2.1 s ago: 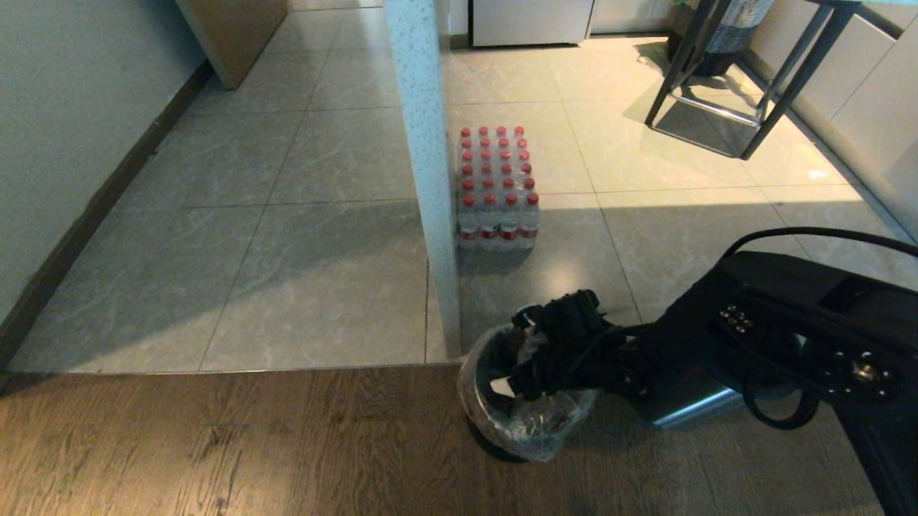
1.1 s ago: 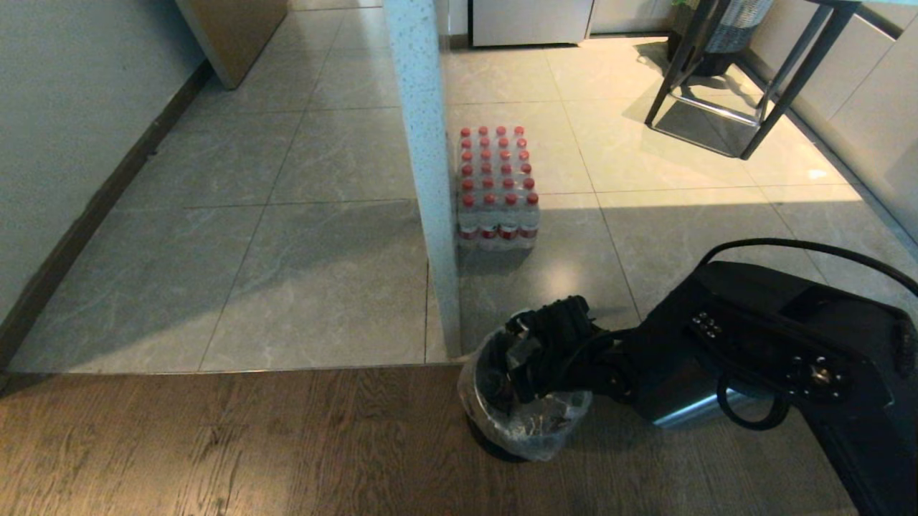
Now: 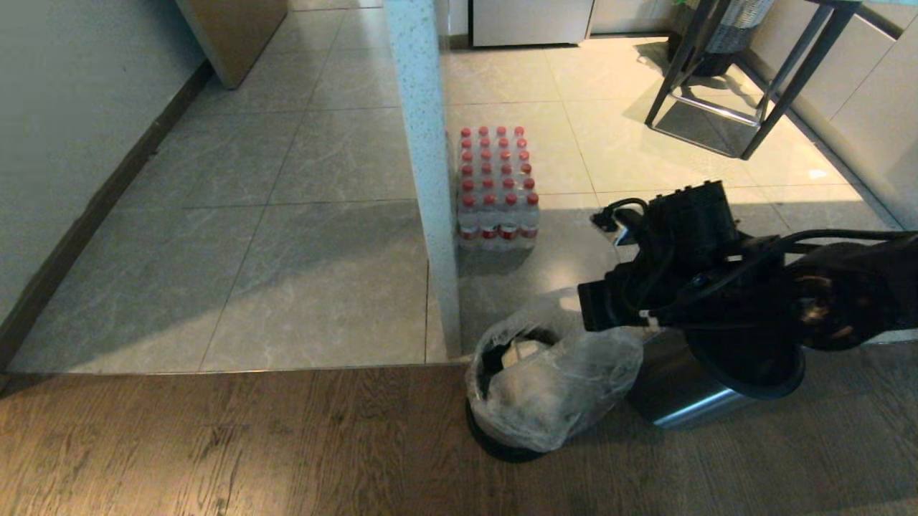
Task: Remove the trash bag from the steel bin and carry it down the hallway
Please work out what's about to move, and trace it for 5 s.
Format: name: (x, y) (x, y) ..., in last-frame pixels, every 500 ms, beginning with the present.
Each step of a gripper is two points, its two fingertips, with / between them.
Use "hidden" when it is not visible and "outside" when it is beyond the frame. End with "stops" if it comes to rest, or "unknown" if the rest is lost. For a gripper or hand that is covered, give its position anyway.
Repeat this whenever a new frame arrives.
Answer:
clear plastic trash bag: (549, 373) (562, 354) (571, 356) (573, 359) (580, 341) (605, 331) (613, 351) (601, 367) (599, 375) stops
steel bin with black base: (522, 394) (522, 394) (522, 394) (522, 394) (531, 388) (558, 374) (569, 378) stops
robot's right gripper: (560, 303)/(562, 303) (593, 248)/(594, 248) (614, 267)/(615, 267) (631, 278)/(632, 278) (632, 244)/(633, 244) (646, 220)/(648, 220) (631, 272)/(632, 271) (612, 329)/(613, 329) (590, 360)/(615, 342) (576, 370)/(611, 340) (584, 375)/(619, 336)

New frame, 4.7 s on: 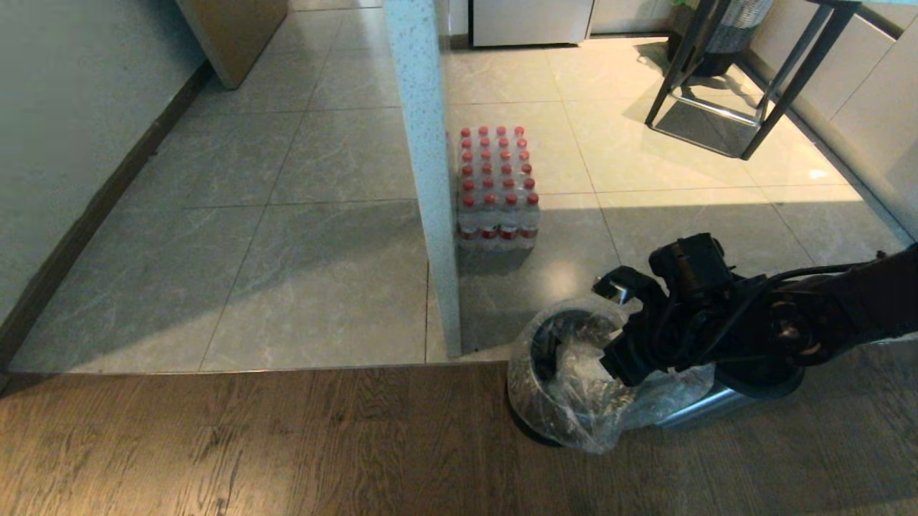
robot's right gripper: (575, 372)/(610, 337) (588, 383)/(622, 342) (576, 387)/(609, 347) (556, 387)/(587, 348) (545, 386)/(576, 349) (540, 392)/(571, 356) (535, 390)/(565, 356) (543, 379)/(556, 364) (554, 373)/(555, 372) (579, 365)/(580, 364) (606, 360)/(607, 359)

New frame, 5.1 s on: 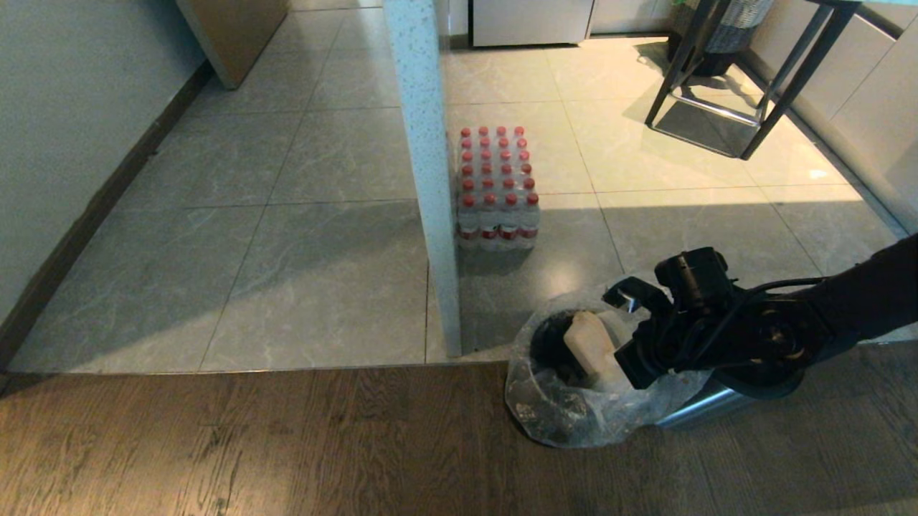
robot's right gripper: (610, 358)/(611, 357) (605, 363)/(615, 355) (593, 371)/(622, 345) (534, 370)/(576, 348) (563, 340)/(608, 314) (643, 373)/(688, 338) (667, 380)/(686, 366) (636, 366)/(637, 365) (574, 359)/(575, 358) (553, 347)/(554, 346) (545, 321)/(547, 320)

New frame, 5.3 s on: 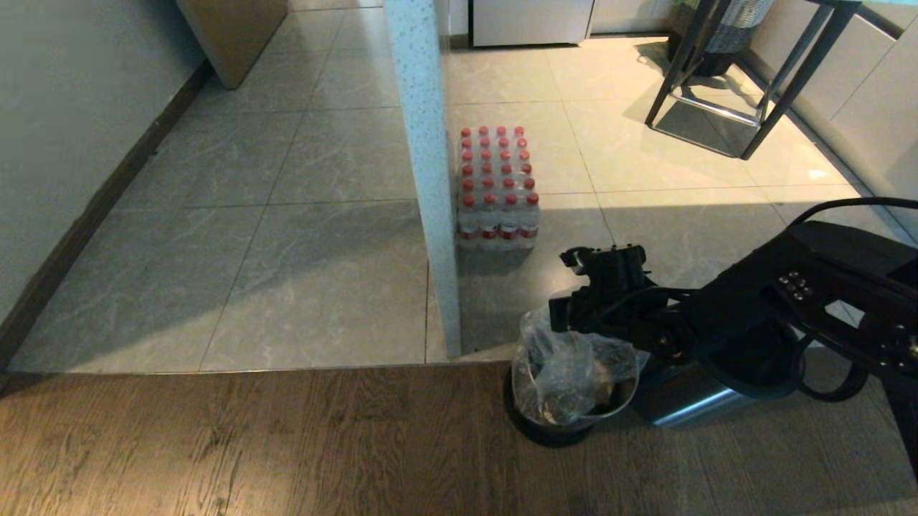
robot's right gripper: (552, 304)/(553, 304) (584, 283)/(585, 283) (651, 402)/(653, 401) (619, 488)/(621, 487) (570, 482)/(572, 481) (541, 449)/(542, 448) (540, 399)/(541, 398) (562, 380)/(563, 379) (580, 360)/(581, 359) (585, 351)/(589, 349) (575, 351)/(607, 337)

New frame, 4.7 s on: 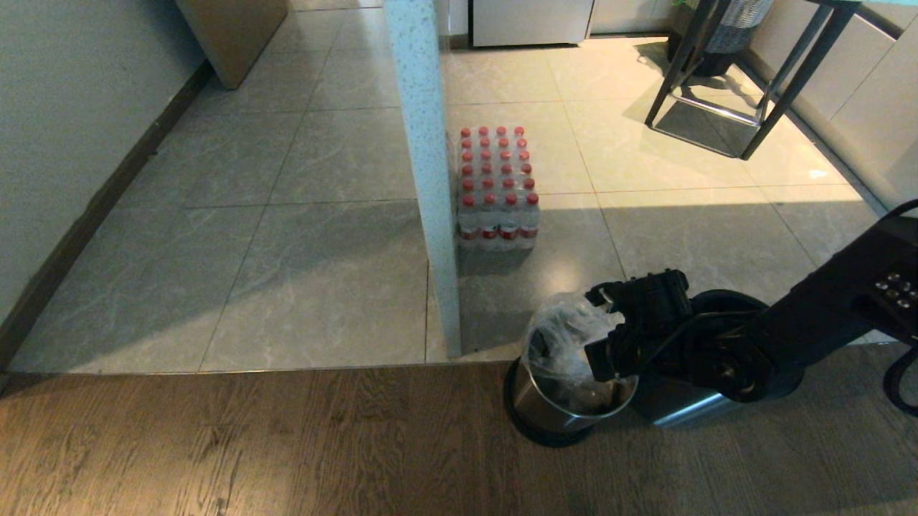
robot's right gripper: (580, 353)/(600, 345) (576, 347)/(615, 328) (581, 340)/(627, 315) (589, 329)/(639, 300) (600, 329)/(651, 298) (587, 345)/(634, 317) (569, 359)/(612, 333) (553, 373)/(595, 352) (541, 379)/(582, 356) (535, 378)/(575, 356) (542, 370)/(566, 356)

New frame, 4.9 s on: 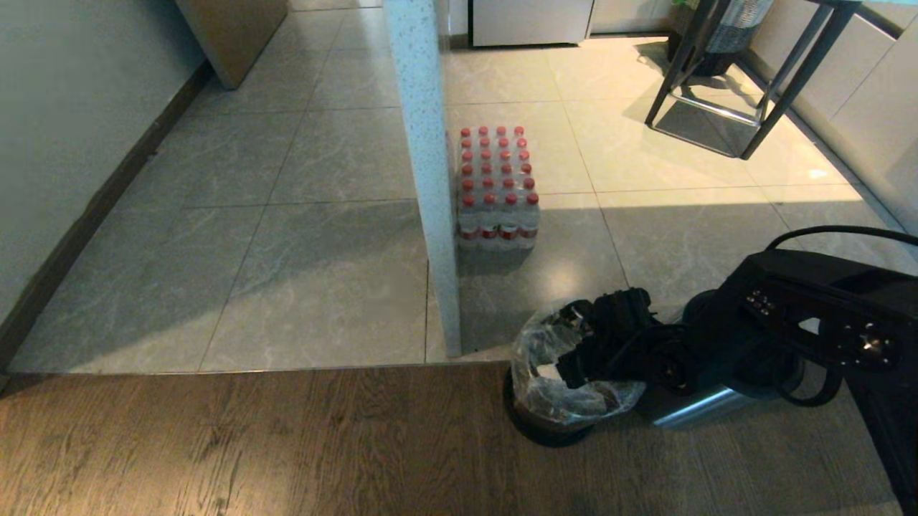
clear plastic trash bag: (577, 364) (578, 362) (585, 356) (616, 337) (655, 315) (736, 337) (789, 453) (791, 471) (780, 461) (783, 464) (786, 467)
robot's right gripper: (538, 372)/(569, 355) (555, 365)/(556, 364) (569, 353)/(570, 352) (610, 311)/(611, 310) (683, 291)/(684, 291) (794, 295)/(795, 295) outside outside outside stops

